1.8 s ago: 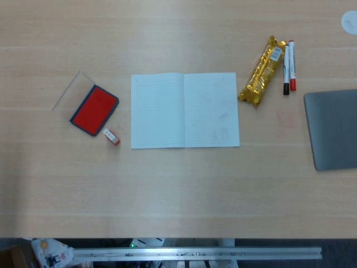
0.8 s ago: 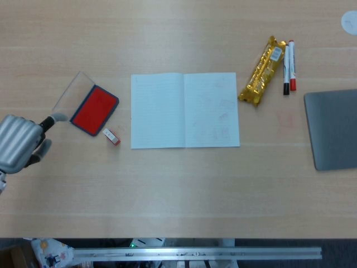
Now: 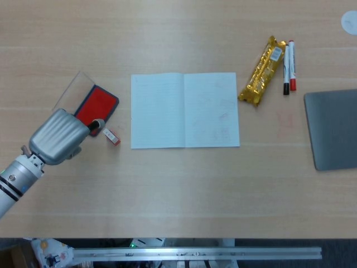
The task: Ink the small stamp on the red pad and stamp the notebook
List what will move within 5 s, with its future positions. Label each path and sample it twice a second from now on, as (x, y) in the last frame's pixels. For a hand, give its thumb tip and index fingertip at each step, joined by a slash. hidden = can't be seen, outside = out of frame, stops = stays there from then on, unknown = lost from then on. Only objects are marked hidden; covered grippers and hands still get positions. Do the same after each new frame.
small red and white stamp: (112, 137) (112, 137) (112, 137) (112, 137) (112, 137) (112, 137) (112, 137) (111, 138) (110, 139) (112, 139) (110, 125)
silver robot hand: (80, 149)/(102, 126) (90, 149)/(109, 128) (100, 144)/(119, 126) (103, 140)/(121, 124) (104, 140)/(119, 125) (106, 140)/(119, 128) (107, 140)/(118, 129) (106, 140)/(116, 131) (106, 140)/(115, 134) (108, 140)/(117, 134) (106, 126)/(115, 119)

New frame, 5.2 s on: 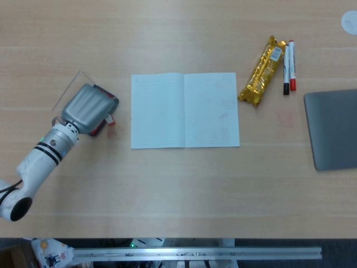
small red and white stamp: (109, 117) (104, 111) (101, 108) (99, 108) (99, 109) (97, 110) (104, 112) (129, 123) (152, 132) stops
silver robot hand: (104, 118)/(114, 111) (99, 112)/(108, 104) (96, 109)/(105, 102) (94, 109)/(103, 102) (94, 110)/(103, 103) (93, 112)/(102, 104) (100, 114)/(108, 106) (124, 125)/(134, 117) (147, 132)/(158, 128) stops

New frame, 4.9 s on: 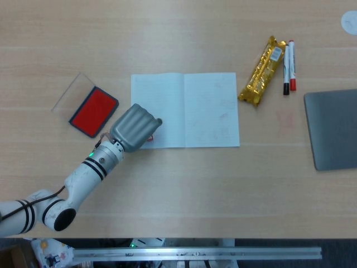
small red and white stamp: (149, 133) (150, 133) (150, 133) (148, 135) (127, 128) (115, 141) (106, 146) (102, 146) (100, 146) stops
silver robot hand: (144, 133)/(155, 130) (144, 133)/(156, 130) (144, 133)/(156, 130) (143, 135)/(154, 132) (122, 129)/(132, 122) (110, 142)/(119, 135) (101, 148)/(110, 141) (97, 149)/(106, 141) (93, 149)/(104, 139) (89, 144)/(102, 130) (45, 124)/(56, 101)

